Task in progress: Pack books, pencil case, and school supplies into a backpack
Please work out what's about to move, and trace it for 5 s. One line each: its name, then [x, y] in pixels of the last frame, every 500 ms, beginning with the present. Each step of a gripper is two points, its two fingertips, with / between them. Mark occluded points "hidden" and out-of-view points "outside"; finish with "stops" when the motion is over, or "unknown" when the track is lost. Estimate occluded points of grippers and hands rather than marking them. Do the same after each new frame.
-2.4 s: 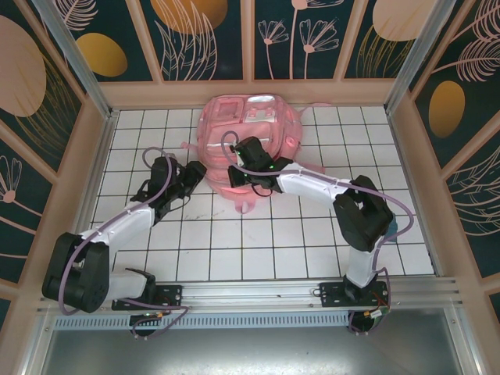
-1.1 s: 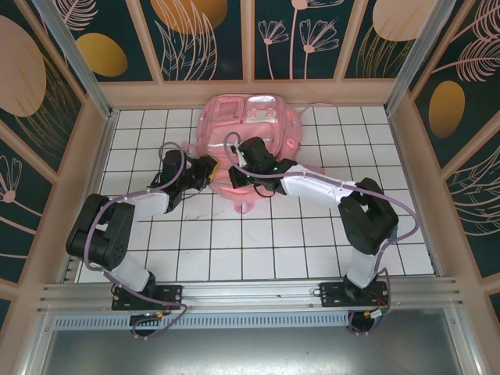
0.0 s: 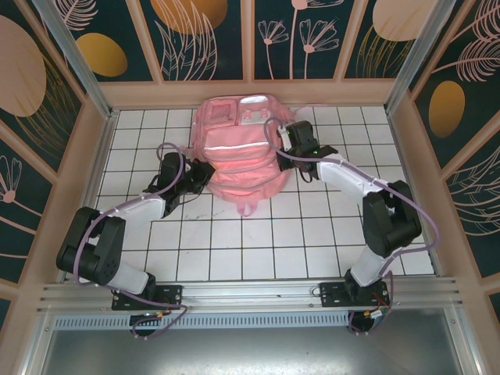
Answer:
pink backpack: [243, 150] [226, 148] [226, 159] [223, 162] [223, 162] [222, 162] [223, 162] [226, 160] [228, 157] stops
robot's left gripper: [204, 165]/[204, 164] [196, 168]/[196, 168] [183, 180]/[183, 180] [171, 184]/[177, 178] [200, 163]/[211, 160] [224, 171]/[233, 172] [229, 172]/[232, 173] [232, 174]/[233, 174] [220, 182]/[226, 185] [229, 143]/[245, 148] [236, 143]/[248, 147]
robot's right gripper: [286, 151]/[286, 151] [273, 145]/[274, 145] [269, 162]/[269, 161] [264, 161]/[264, 161] [256, 163]/[256, 163] [259, 162]/[259, 162] [262, 161]/[262, 161] [267, 156]/[267, 156] [275, 143]/[275, 143] [271, 150]/[271, 150] [271, 150]/[272, 150]

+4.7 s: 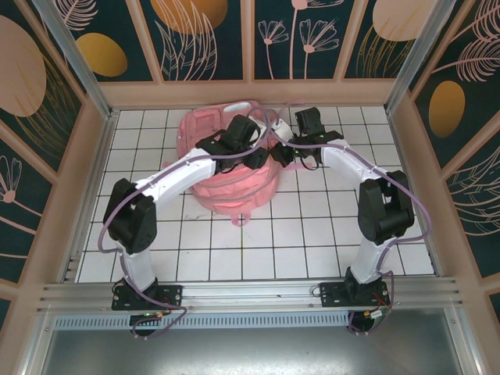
robot's left gripper: [237, 142]/[253, 147] [236, 145]/[248, 149] [238, 151]/[242, 152] [232, 161]/[234, 162] [210, 152]/[226, 155] [177, 160]/[195, 155] [194, 166]/[204, 162] [211, 181]/[218, 179] [211, 180]/[219, 177] [218, 179]/[221, 178] [221, 173]/[225, 172]
robot's right gripper: [271, 150]/[271, 150] [272, 150]/[272, 150] [272, 152]/[272, 151] [271, 149]/[271, 149] [273, 140]/[283, 132] [249, 153]/[260, 142] [244, 165]/[253, 155] [250, 173]/[255, 163] [251, 171]/[254, 166] [250, 176]/[251, 176] [251, 173]/[260, 165]

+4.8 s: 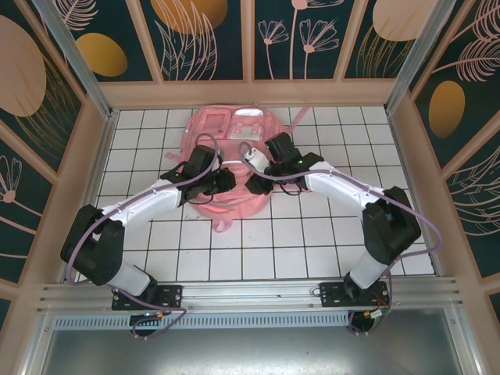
robot's left gripper: [221, 176]/[224, 175] [218, 173]/[226, 170] [231, 173]/[238, 170] [239, 172]/[239, 172] [217, 170]/[217, 170] [214, 175]/[222, 174] [225, 171]/[235, 170] [236, 171]/[236, 171] [205, 176]/[205, 176] [182, 172]/[182, 172] [172, 169]/[186, 165]
robot's right gripper: [247, 183]/[250, 178] [263, 150]/[274, 152] [250, 158]/[258, 162] [251, 159]/[252, 160] [256, 159]/[257, 159] [259, 156]/[260, 156] [256, 152]/[256, 152] [256, 151]/[256, 151] [261, 151]/[261, 151] [263, 149]/[263, 149] [282, 139]/[301, 146]

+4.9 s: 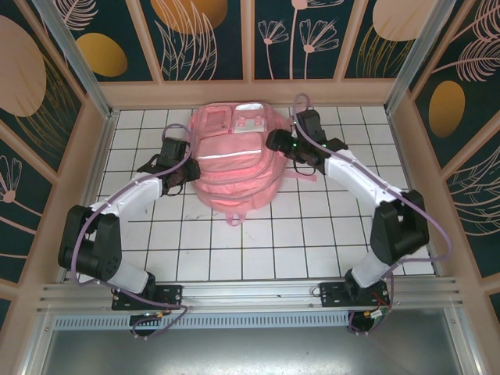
small blue wallet: hidden [384, 227] [381, 224] [350, 208] [320, 192] [311, 192] [307, 190] [307, 190] [305, 189] [304, 181] [295, 159]
robot's left gripper: [178, 167]/[184, 165] [164, 162]/[188, 153] [164, 157]/[190, 147] [171, 154]/[195, 144] [175, 153]/[199, 144] [176, 156]/[200, 146] [177, 155]/[200, 145] [177, 154]/[200, 144] [180, 154]/[203, 145] [202, 154]/[224, 146] [236, 146]/[252, 137]
robot's right gripper: [271, 139]/[289, 145] [357, 183]/[376, 200] [373, 209]/[387, 229] [314, 181]/[330, 196] [318, 181]/[341, 191] [304, 189]/[324, 197] [314, 187]/[327, 195] [317, 180]/[327, 188] [314, 181]/[317, 182] [319, 170]/[319, 170] [304, 145]/[304, 145]

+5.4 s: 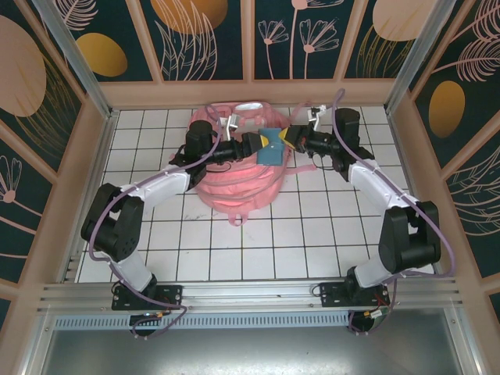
small blue wallet: [270, 147] [267, 139] [264, 133] [272, 141] [282, 147] [287, 148] [288, 148] [283, 152] [283, 154] [280, 156] [259, 168]
robot's left gripper: [253, 141]/[263, 132] [258, 126]/[259, 125] [254, 116]/[254, 115] [238, 130]/[244, 118] [214, 155]/[235, 156] [230, 151]/[251, 160] [229, 138]/[249, 146] [229, 144]/[250, 155] [229, 146]/[249, 156] [233, 142]/[244, 147] [235, 141]/[241, 143]
robot's right gripper: [281, 132]/[281, 133] [278, 125]/[284, 133] [272, 138]/[276, 143] [275, 142]/[276, 143] [291, 150]/[292, 150] [294, 151]/[295, 151] [295, 151]/[296, 151] [289, 154]/[290, 155] [289, 155]/[290, 156] [287, 157]/[287, 158] [266, 168]/[267, 169]

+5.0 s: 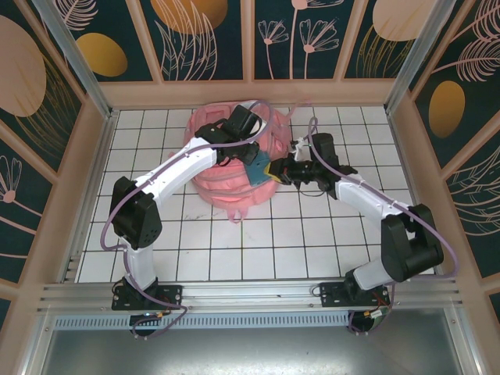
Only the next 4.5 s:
small blue wallet: [259, 168] [253, 161] [251, 159] [249, 157] [247, 149] [245, 145] [245, 147] hidden hidden hidden
robot's left gripper: [235, 141]/[241, 143] [217, 137]/[236, 144] [209, 153]/[225, 161] [216, 147]/[221, 150] [225, 140]/[227, 142] [228, 137]/[231, 138] [231, 134]/[236, 136] [200, 140]/[224, 142] [174, 169]/[196, 167] [192, 169]/[206, 170]
robot's right gripper: [266, 169]/[267, 169] [261, 160]/[261, 161] [259, 159]/[260, 160] [260, 157]/[260, 158] [254, 147]/[255, 148] [246, 139]/[249, 144] [259, 144]/[265, 153] [277, 147]/[286, 156] [260, 146]/[268, 152] [266, 143]/[268, 144]

